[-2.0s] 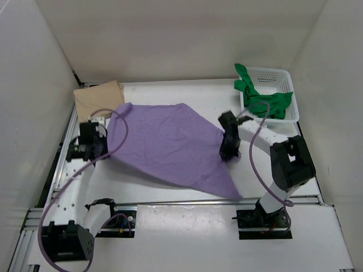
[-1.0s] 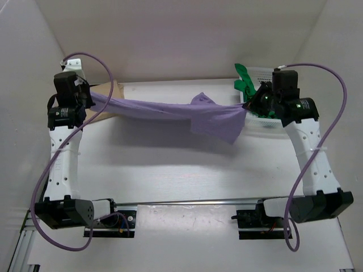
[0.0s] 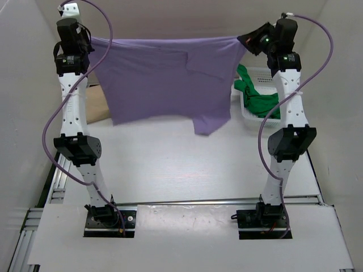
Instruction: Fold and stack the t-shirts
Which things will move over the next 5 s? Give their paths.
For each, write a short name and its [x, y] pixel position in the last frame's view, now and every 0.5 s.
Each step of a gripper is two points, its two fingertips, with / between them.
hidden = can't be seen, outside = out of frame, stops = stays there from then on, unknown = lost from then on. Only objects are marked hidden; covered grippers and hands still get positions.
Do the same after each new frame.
purple t-shirt: [169, 80] [175, 90] [180, 115] [180, 135] [178, 138] stops
robot's left gripper: [80, 41]/[81, 41] [81, 51]/[83, 51] [93, 117]/[94, 117] [99, 157]/[100, 157] [101, 161]/[102, 160] [102, 162]/[104, 161] [102, 162]/[103, 162] [102, 162]/[104, 162] [102, 163]/[103, 163] [99, 165]/[100, 165] [98, 174]/[99, 174]
robot's right gripper: [241, 36]/[241, 36] [243, 41]/[243, 41] [237, 124]/[237, 124] [233, 159]/[233, 160] [222, 141]/[234, 146] [229, 178]/[236, 181] [226, 181]/[234, 184] [229, 186]/[237, 189] [230, 185]/[230, 185] [237, 182]/[237, 182] [247, 166]/[247, 166]

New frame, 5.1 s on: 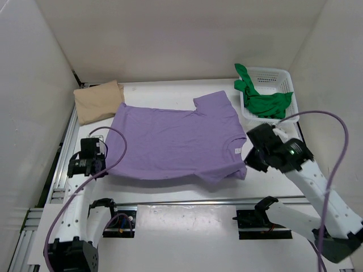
robot's left gripper: [98, 174]/[100, 174] [103, 157]/[104, 157] [99, 152]/[100, 152] [99, 181]/[100, 181] [100, 171]/[101, 171] [105, 150]/[106, 150] [106, 147]/[107, 147] [101, 146]/[108, 146] [83, 147]/[102, 145] [99, 165]/[111, 163] [106, 164]/[108, 163]
robot's right gripper: [247, 162]/[247, 162] [244, 141]/[244, 141] [246, 146]/[246, 146] [229, 190]/[229, 190] [248, 160]/[248, 160] [252, 148]/[252, 148] [249, 146]/[249, 146] [240, 130]/[245, 131] [228, 137]/[243, 140] [234, 175]/[246, 181] [235, 173]/[244, 179]

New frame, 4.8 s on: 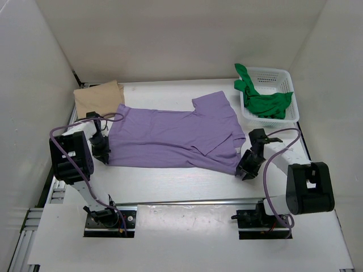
purple t-shirt: [179, 137] [177, 142] [176, 150] [177, 156] stops
robot's left gripper: [106, 163]/[108, 163] [106, 166]/[107, 166] [98, 179]/[99, 179] [83, 181]/[98, 181] [173, 138]/[183, 148] [211, 162]/[217, 171] [211, 168]/[215, 174] [211, 166]/[214, 170] [210, 165]/[213, 169] [208, 160]/[209, 161] [196, 146]/[200, 150]
robot's right gripper: [236, 174]/[243, 179] [239, 175]/[239, 175] [245, 181]/[245, 181] [251, 186]/[251, 186] [250, 191]/[250, 191] stops

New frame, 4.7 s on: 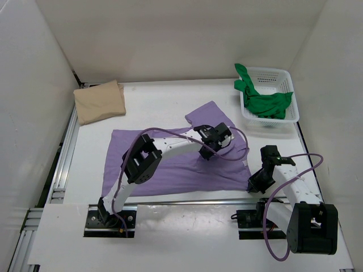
purple t-shirt: [177, 157] [177, 157] [177, 157] [178, 157] [180, 159] [180, 163] [179, 163] [179, 163] [179, 164] [179, 164] [177, 167]
robot's left gripper: [203, 154]/[204, 155] [189, 140]/[201, 153] [101, 164]/[121, 167] [92, 195]/[112, 193] [104, 192]/[105, 192] [91, 199]/[108, 196] [81, 154]/[99, 149] [100, 138]/[116, 135] [106, 138]/[122, 135] [112, 136]/[121, 134] [117, 140]/[118, 140]
robot's right gripper: [250, 191]/[250, 191] [249, 191]/[249, 191] [250, 191]/[250, 191] [250, 190]/[250, 190] [252, 192]/[252, 192] [253, 183]/[262, 195] [229, 122]/[244, 127] [209, 109]/[221, 113] [214, 110]/[214, 111] [215, 114]/[215, 114] [218, 113]/[218, 113]

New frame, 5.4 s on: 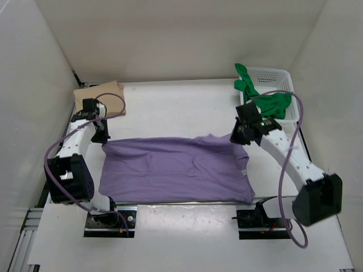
robot's left gripper: [104, 143]/[105, 142] [104, 152]/[105, 152] [105, 134]/[106, 134] [107, 159]/[108, 159] [104, 165]/[108, 165] [105, 169]/[117, 170] [105, 168]/[113, 170] [123, 132]/[134, 136] [210, 149]/[217, 156] [213, 156]/[219, 162] [214, 160]/[216, 161]
robot's right gripper: [233, 140]/[233, 140] [243, 153]/[243, 153] [249, 150]/[249, 150] [246, 161]/[246, 161] [245, 169]/[245, 169] [245, 171]/[245, 171] [245, 172]/[245, 172] [243, 177]/[243, 177] [241, 180]/[241, 180] stops

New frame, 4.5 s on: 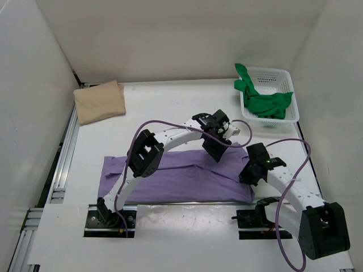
robot's left gripper: [213, 156]/[219, 162] [214, 160]/[216, 161] [215, 156]/[215, 157] [204, 162]/[205, 162] [201, 169]/[201, 170] [197, 157]/[198, 158] [196, 152]/[198, 153] [190, 152]/[192, 154] [188, 151]/[190, 153] [201, 149]/[205, 153] [201, 151]/[205, 155]
robot's right gripper: [241, 180]/[241, 180] [241, 180]/[241, 180] [242, 180]/[242, 180] [242, 176]/[242, 176] [240, 183]/[240, 183] [238, 166]/[238, 166] [239, 157]/[239, 157] [241, 151]/[241, 151] [237, 149]/[245, 153] [236, 164]/[243, 167] [234, 163]/[241, 167]

